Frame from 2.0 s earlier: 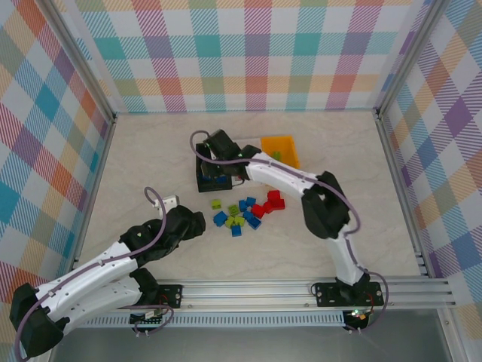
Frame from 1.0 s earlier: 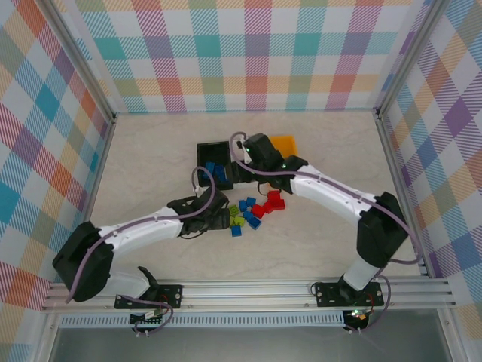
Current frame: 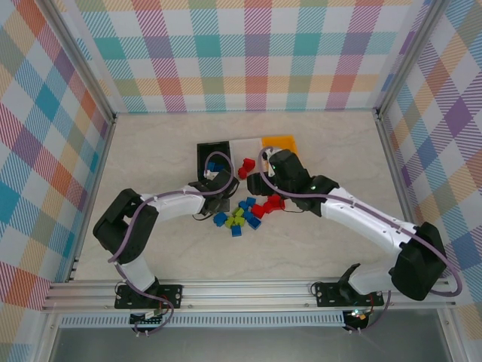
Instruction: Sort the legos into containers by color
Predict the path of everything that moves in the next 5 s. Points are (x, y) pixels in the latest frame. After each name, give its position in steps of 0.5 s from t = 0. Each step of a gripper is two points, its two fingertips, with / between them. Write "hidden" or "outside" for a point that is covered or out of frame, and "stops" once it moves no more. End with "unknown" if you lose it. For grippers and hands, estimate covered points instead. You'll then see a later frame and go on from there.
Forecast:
blue lego brick: (236, 231) (236, 231) (236, 231) (236, 231) (236, 231) hidden hidden hidden hidden hidden (213, 179)
robot's left gripper: (212, 201)/(219, 201) (251, 165)/(259, 165) (278, 154)/(289, 154) (259, 162)/(285, 161) (194, 203)/(221, 198) (161, 214)/(188, 204) (159, 216)/(186, 206) (161, 217)/(189, 208) (168, 220)/(195, 212) (184, 225)/(211, 221) (195, 226)/(219, 226)
robot's right gripper: (251, 180)/(267, 177) (280, 187)/(296, 187) (288, 195)/(306, 195) (282, 199)/(298, 198) (252, 214)/(264, 211) (229, 243)/(244, 234) (230, 234)/(241, 228) (233, 220)/(241, 216) (211, 169)/(220, 167) (208, 162)/(223, 159) (237, 162)/(252, 160)

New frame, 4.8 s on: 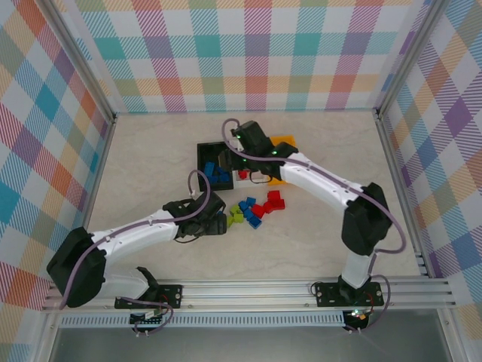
large blue lego brick: hidden hidden (218, 219) hidden (215, 170) hidden hidden (215, 168) stops
blue lego brick: (255, 222) (255, 222) (255, 222) (255, 222) (255, 222) hidden hidden hidden hidden hidden (216, 166)
green lego brick: (228, 221) (230, 219) hidden (228, 207) stops
green lego brick: (235, 210) (236, 210) (235, 203) stops
robot's left gripper: (196, 224)/(220, 224) (199, 226)/(221, 227) (209, 213)/(222, 214) (205, 206)/(213, 206) (210, 161)/(218, 160) (201, 160)/(227, 156) (184, 202)/(210, 194) (172, 219)/(198, 209) (170, 218)/(197, 208) (168, 225)/(194, 214) (174, 225)/(200, 215)
robot's right gripper: (225, 160)/(240, 158) (243, 164)/(259, 163) (246, 162)/(262, 161) (250, 163)/(266, 163) (259, 179)/(275, 178) (256, 208)/(271, 206) (252, 232)/(268, 226) (252, 226)/(262, 221) (248, 217)/(255, 214) (207, 166)/(216, 163) (207, 158)/(224, 154)

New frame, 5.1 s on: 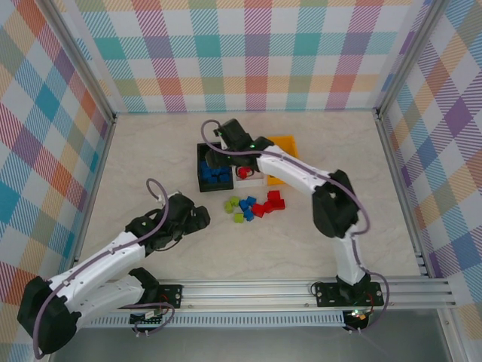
red lego brick: (273, 195) hidden hidden hidden hidden (243, 175) stops
red lego brick: (278, 204) (278, 205) (278, 205) (278, 206) (279, 207) (279, 207) (279, 207) (279, 207) (282, 218) hidden hidden
robot's left gripper: (178, 224)/(203, 215) (197, 217)/(224, 211) (196, 217)/(222, 212) (194, 218)/(221, 212) (192, 216)/(219, 211) (189, 217)/(216, 211) stops
robot's right gripper: (212, 159)/(228, 155) (253, 197)/(270, 193) (267, 198)/(285, 197) (272, 196)/(283, 195) (272, 185)/(282, 184) (240, 167)/(251, 166) (251, 169)/(263, 168) (281, 199)/(288, 199) (281, 210)/(287, 209) (273, 225)/(292, 222) (273, 241)/(289, 238)

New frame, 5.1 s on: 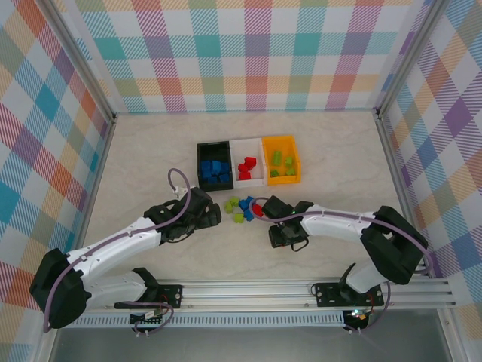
green lego brick: (238, 218) (238, 218) hidden hidden hidden hidden hidden hidden (281, 170) (280, 168) (279, 167)
robot's left gripper: (187, 218)/(214, 213) (187, 218)/(214, 213) (193, 218)/(219, 214) (216, 224)/(239, 226) (226, 219)/(241, 223) (232, 215)/(242, 218) (234, 214)/(243, 216) (266, 174)/(275, 175) (275, 155)/(290, 157) (252, 158)/(279, 160) (194, 204)/(221, 200)
robot's right gripper: (276, 241)/(289, 238) (259, 201)/(267, 199) (238, 164)/(248, 163) (243, 158)/(262, 156) (254, 166)/(272, 166) (256, 165)/(274, 165) (263, 166)/(281, 166) (288, 179)/(307, 182) (293, 185)/(313, 188) (282, 189)/(300, 191) (265, 211)/(279, 209)

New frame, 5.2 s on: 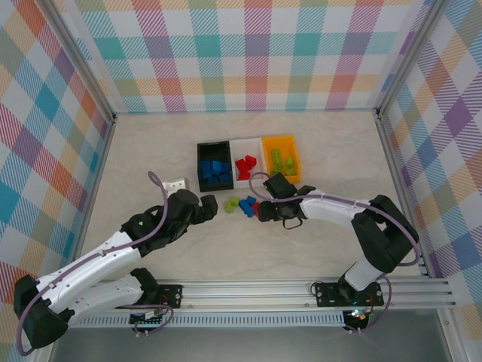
green lego brick: (228, 207) (228, 207) (228, 207) (228, 207) (228, 207) hidden hidden hidden hidden hidden (285, 167)
robot's left gripper: (183, 206)/(210, 200) (182, 208)/(210, 201) (182, 209)/(209, 203) (180, 214)/(208, 208) (181, 216)/(208, 211) (208, 211)/(230, 210) (218, 210)/(234, 211) (220, 208)/(232, 209) (224, 205)/(230, 206) (253, 175)/(259, 175) (280, 154)/(286, 154)
robot's right gripper: (262, 214)/(277, 212) (267, 209)/(278, 208) (268, 198)/(274, 197) (249, 163)/(255, 163) (243, 163)/(259, 160) (262, 183)/(279, 182) (266, 182)/(284, 181) (267, 184)/(285, 182) (268, 182)/(285, 181) (285, 185)/(304, 185) (291, 188)/(310, 188)

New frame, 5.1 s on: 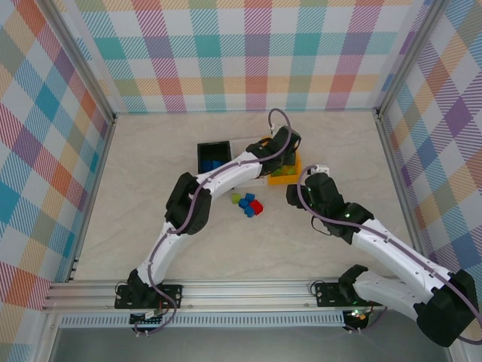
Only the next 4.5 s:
red lego brick: (256, 207) (256, 207) hidden hidden (270, 212) hidden hidden hidden hidden (258, 169)
green lego brick: (285, 167) hidden (281, 158) (281, 158) (281, 158) (281, 158) hidden hidden (281, 157) (281, 157)
robot's left gripper: (280, 152)/(289, 152) (262, 155)/(287, 155) (208, 192)/(235, 188) (187, 206)/(214, 200) (186, 207)/(212, 200) (181, 209)/(208, 202) (180, 209)/(207, 203) (176, 212)/(203, 205) (173, 212)/(200, 205) (170, 211)/(198, 204)
robot's right gripper: (292, 188)/(311, 189) (285, 193)/(303, 192) (259, 209)/(275, 206) (255, 204)/(269, 202) (266, 207)/(286, 205) (266, 209)/(276, 208) (248, 166)/(258, 165) (242, 161)/(259, 160) (243, 203)/(259, 198) (244, 215)/(252, 211)

